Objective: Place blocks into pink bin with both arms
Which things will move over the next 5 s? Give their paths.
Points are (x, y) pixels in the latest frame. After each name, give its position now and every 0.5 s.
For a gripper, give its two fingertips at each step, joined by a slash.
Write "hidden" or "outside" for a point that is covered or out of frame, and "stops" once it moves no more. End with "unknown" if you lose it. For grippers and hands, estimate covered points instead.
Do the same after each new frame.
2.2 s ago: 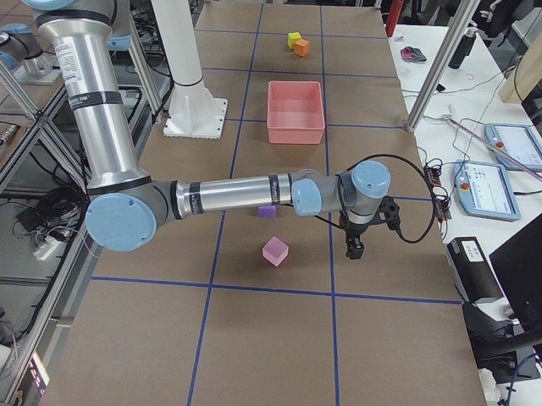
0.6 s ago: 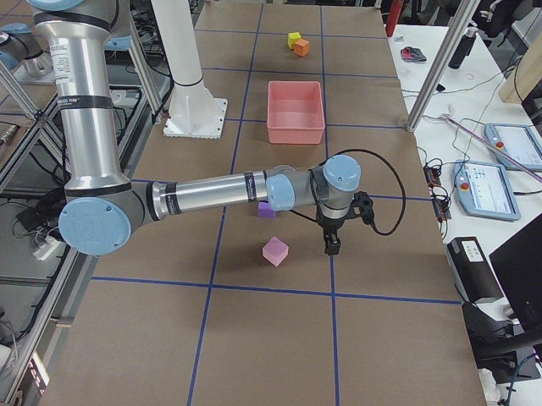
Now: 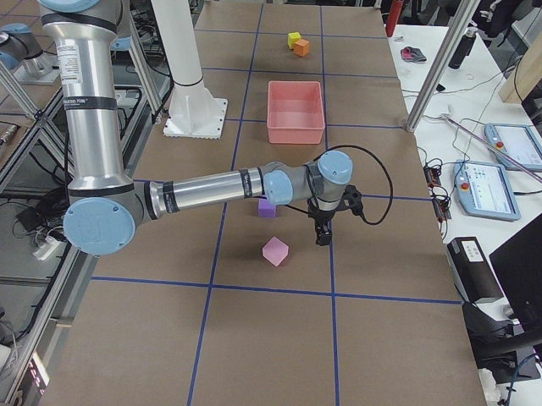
pink block: (275, 251) (275, 251) (275, 251) (275, 251) (275, 251) (274, 249) (277, 242) (299, 208) (298, 173) (291, 137) (288, 122)
robot's left gripper: outside outside/(303, 3) (305, 1)/(303, 8) (305, 2)/(303, 8) (305, 2)/(302, 8) (305, 2)/(302, 8) (304, 11)/(301, 18) (300, 20)/(297, 29) (303, 26)/(299, 34) (307, 34)/(302, 40) (308, 34)/(302, 41)
robot's right gripper: (311, 218)/(318, 242) (288, 221)/(296, 244) (268, 232)/(280, 252) (267, 234)/(282, 249) (269, 241)/(285, 254) (268, 245)/(285, 259) (268, 237)/(279, 248) (294, 199)/(300, 213) (304, 158)/(306, 171) (290, 130)/(289, 142) (287, 107)/(286, 118)

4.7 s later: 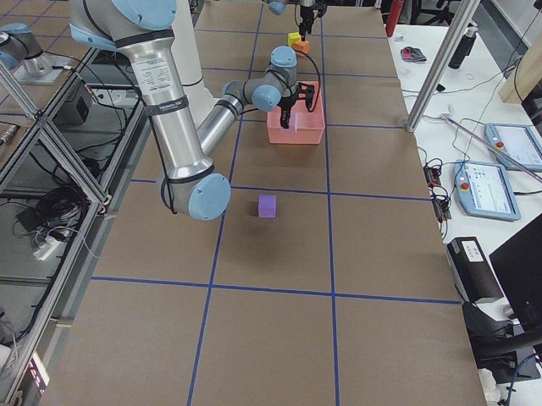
orange block: (302, 47) (302, 47) (302, 47) (302, 48) (302, 48) (302, 48) (304, 49) (308, 50) (307, 58) (300, 75) (297, 89)
robot's left gripper: (308, 34)/(302, 41) (308, 35)/(302, 42) (306, 38)/(299, 45) (304, 41)/(297, 47) (303, 41)/(297, 48) (302, 43)/(297, 48) (302, 46)/(299, 49) (309, 44)/(307, 47) (307, 54)/(307, 56) (299, 71)/(299, 75) (295, 84)/(295, 89)
robot's right gripper: (288, 117)/(286, 128) (288, 106)/(286, 116) (281, 108)/(280, 119) (281, 106)/(279, 121) (281, 106)/(279, 121) (287, 106)/(285, 121) (295, 128)/(290, 145) (283, 167)/(280, 184) (280, 187)/(278, 206) (275, 193)/(274, 211) (270, 193)/(268, 211)

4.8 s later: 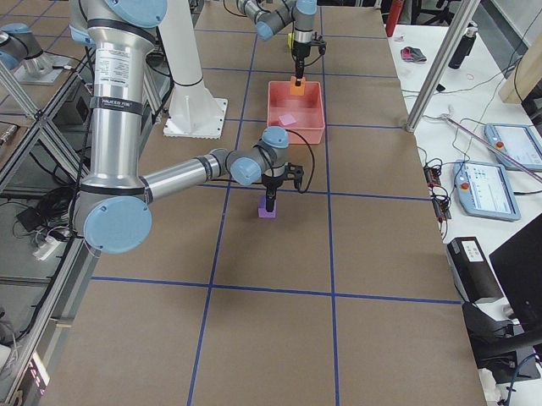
purple block: (267, 206) (269, 200) (272, 193) (277, 166) (283, 120) (283, 101) (277, 101) (276, 107) (276, 115) stops
orange block: (297, 86) (295, 95) (293, 104) (292, 108) stops
robot's left gripper: (296, 81)/(296, 86) (293, 90)/(293, 95) (293, 85)/(293, 94) (296, 60)/(295, 67) (301, 29)/(297, 36) (302, 20)/(298, 28) (298, 22)/(298, 31) (296, 24)/(298, 33) (297, 26)/(299, 35) (297, 28)/(299, 37) (295, 33)/(297, 41)
robot's right gripper: (271, 193)/(269, 211) (268, 195)/(267, 213) (269, 196)/(268, 208) (290, 150)/(289, 161) (295, 104)/(291, 113) (281, 93)/(276, 102) (277, 97)/(273, 105) (276, 99)/(272, 107) (277, 94)/(270, 107) (285, 95)/(277, 110) (296, 102)/(288, 117)

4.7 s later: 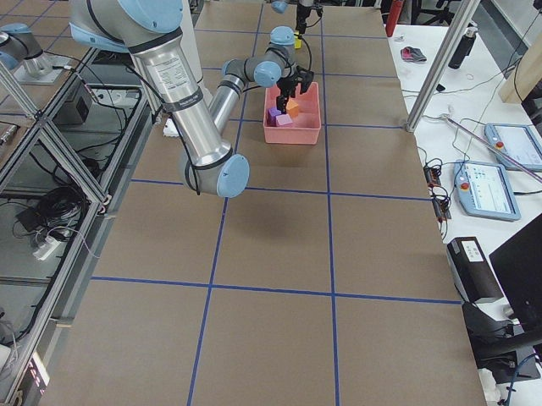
yellow block: (294, 41) hidden hidden hidden hidden (293, 76) (284, 83) (279, 90) (281, 94) (283, 99) (283, 100)
robot's left gripper: (296, 30)/(298, 38) (295, 35)/(297, 43) (295, 40)/(296, 45) (305, 46)/(308, 50) (304, 60)/(310, 62) (294, 77)/(300, 80) (282, 87)/(288, 91) (277, 85)/(284, 91) (278, 76)/(288, 83) (299, 49)/(303, 57) (308, 18)/(304, 26)
robot's right gripper: (291, 98)/(283, 113) (298, 103)/(290, 118) (303, 107)/(296, 122) (306, 126)/(300, 143) (305, 147)/(302, 164) (307, 150)/(304, 168) (307, 150)/(305, 168) (307, 150)/(305, 167) (308, 147)/(305, 165) (314, 155)/(313, 175) (317, 196)/(319, 219)

